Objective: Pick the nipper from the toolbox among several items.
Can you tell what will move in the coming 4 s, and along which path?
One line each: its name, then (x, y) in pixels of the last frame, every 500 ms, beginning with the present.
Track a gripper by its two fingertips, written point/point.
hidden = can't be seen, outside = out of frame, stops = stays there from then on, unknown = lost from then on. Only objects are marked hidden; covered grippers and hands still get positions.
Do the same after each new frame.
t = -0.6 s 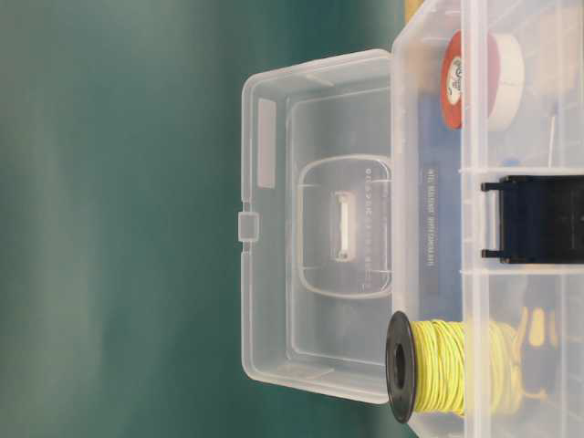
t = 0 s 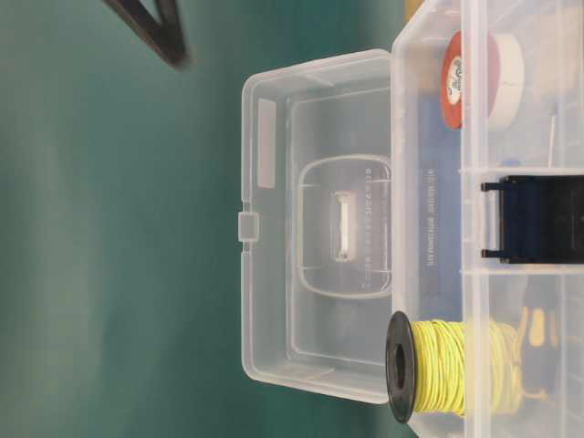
blue-handled pliers: (520, 242) (520, 242) (520, 242) (502, 241) (411, 230) (356, 203) (465, 183) hidden hidden
black robot gripper: (185, 66)/(173, 0) (298, 124)/(295, 82) (412, 182)/(416, 163) (486, 226)/(495, 226) (402, 213)/(407, 211) (348, 181)/(357, 176) (454, 162)/(474, 150) (488, 149)/(533, 125) (516, 139)/(581, 104)

